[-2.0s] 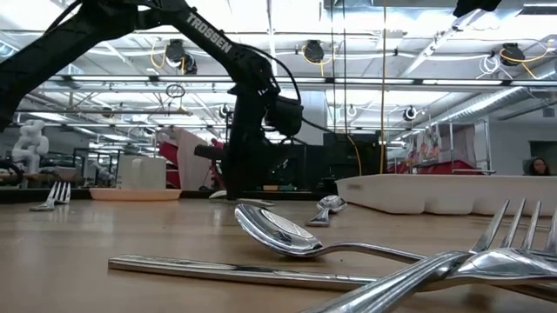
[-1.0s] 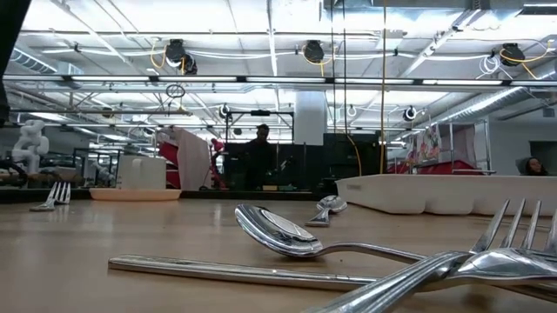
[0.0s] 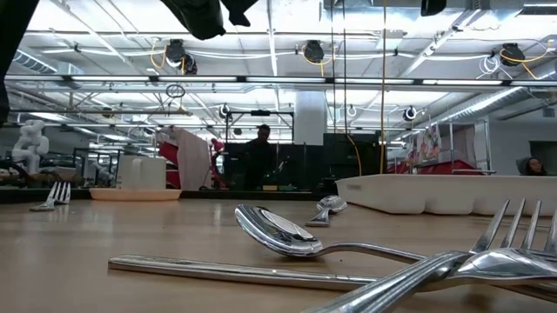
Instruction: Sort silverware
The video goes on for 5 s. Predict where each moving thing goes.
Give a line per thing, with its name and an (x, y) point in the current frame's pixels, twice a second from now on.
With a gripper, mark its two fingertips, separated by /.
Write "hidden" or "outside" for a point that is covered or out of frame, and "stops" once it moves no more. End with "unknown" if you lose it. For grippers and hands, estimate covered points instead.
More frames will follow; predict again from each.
silver knife: hidden hidden hidden hidden hidden hidden hidden (455, 155) (448, 167) hidden hidden
robot's left gripper: outside outside outside outside (339, 28)/(339, 4) (289, 64)/(289, 43) (265, 79)/(265, 57) (265, 79)/(264, 58) (265, 79)/(264, 58) (266, 80)/(265, 58) (267, 86)/(267, 67)
robot's right gripper: outside outside outside outside (414, 14)/(414, 14) (484, 45)/(484, 45) (451, 92)/(451, 92) (433, 119)/(433, 119) (426, 156)/(426, 156) (423, 178)/(423, 178) (425, 179)/(423, 186)

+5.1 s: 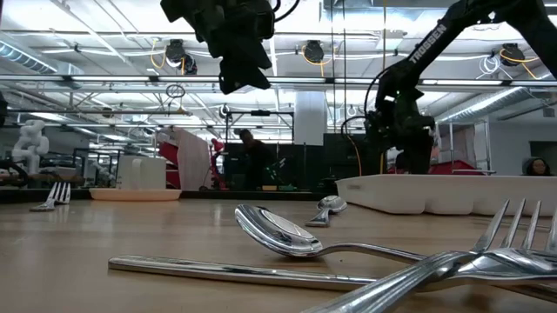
silver fork: (52, 198) (52, 198) (52, 198) (52, 198) (52, 198) (52, 198) (95, 184) (206, 127) (303, 114) (344, 130) (373, 150)
robot's left gripper: (267, 86)/(267, 67) (257, 70)/(264, 55) (95, 85)/(76, 76) (24, 174)/(41, 181) (36, 186)/(66, 189) (33, 213)/(60, 214) (72, 203)/(73, 203) (211, 130)/(212, 129) (303, 118)/(304, 118) (371, 124)/(372, 123) (391, 147)/(392, 146)
robot's right gripper: (424, 176)/(421, 184) (392, 83)/(388, 91) outside/(423, 7) outside/(428, 3) outside/(423, 7) outside/(424, 8) outside/(425, 8) (434, 22)/(434, 34) (455, 57)/(459, 62) (462, 49)/(468, 53) (460, 48)/(466, 52)

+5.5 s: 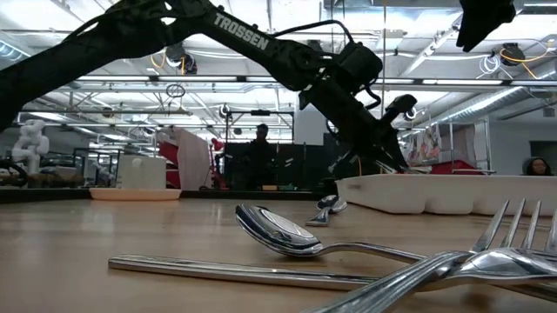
silver fork: (433, 266) (433, 266) (433, 266) (433, 266) (433, 266) (433, 266) (433, 266) (387, 264) (329, 262) (300, 219) (359, 105)
robot's left gripper: (407, 167)/(408, 166) (406, 183)/(407, 182) (408, 186)/(417, 178) (458, 83)/(465, 67) outside outside outside outside stops
robot's right gripper: (458, 48)/(465, 52) (458, 47)/(465, 52) (458, 45)/(463, 51) (465, 37)/(465, 46) (492, 45)/(482, 78) outside/(426, 56) (514, 113)/(504, 175) (505, 200)/(508, 248) (531, 235)/(531, 237) (481, 157)/(481, 157) (438, 83)/(438, 83)

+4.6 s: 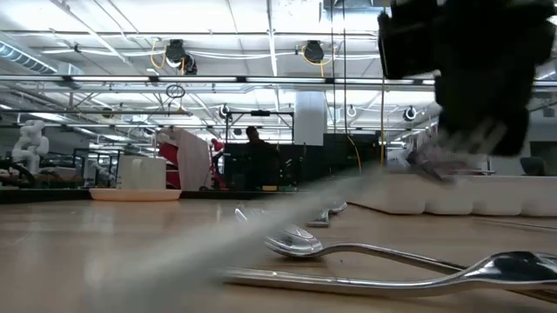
silver fork: (296, 209) (374, 103) (451, 90) (435, 111) (430, 139) (426, 162) hidden hidden hidden hidden hidden
robot's right gripper: (452, 125)/(452, 125) (446, 86)/(446, 86) (463, 69)/(463, 69) (439, 69)/(439, 69) (421, 116)/(421, 116) (405, 145)/(405, 145) (401, 168)/(401, 168) (396, 171)/(391, 174) (367, 110)/(364, 120) (489, 65)/(485, 83) outside

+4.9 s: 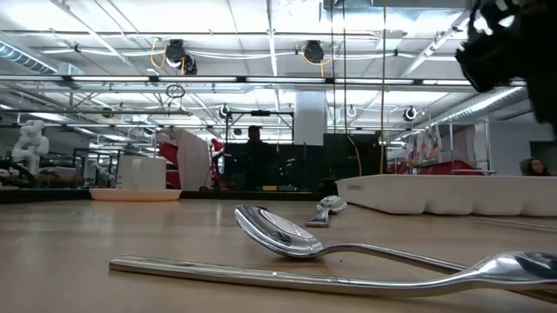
thin metal chopstick: (527, 225) (527, 225) (532, 227) (534, 230) (517, 226) (506, 227) (505, 227) (504, 227) (503, 226) (507, 209) (517, 119)
robot's right gripper: (545, 120)/outside outside outside outside outside outside outside outside outside outside outside

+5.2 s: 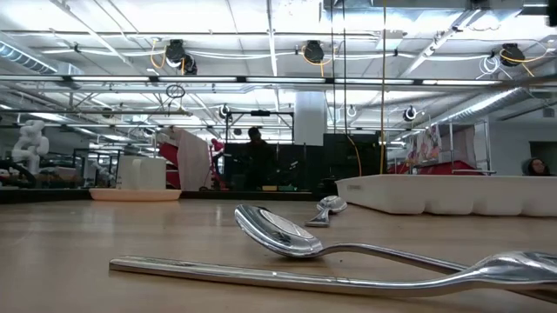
thin metal chopstick: (520, 83) (452, 77) (383, 70) (370, 128) (372, 167) hidden hidden hidden hidden hidden hidden
silver spoon: (326, 210) (326, 210) (326, 210) (326, 210) (326, 210) (326, 210) (326, 210) (326, 210) (326, 210) (324, 205) (319, 197)
robot's right gripper: outside (444, 59)/(444, 59) (394, 75)/(394, 75) (384, 138)/(384, 138) (377, 174)/(377, 174) (391, 187)/(395, 188) (378, 160)/(392, 163) (356, 114)/(356, 126) (334, 163)/(333, 170) (333, 200)/(331, 205) (331, 206)/(331, 206)

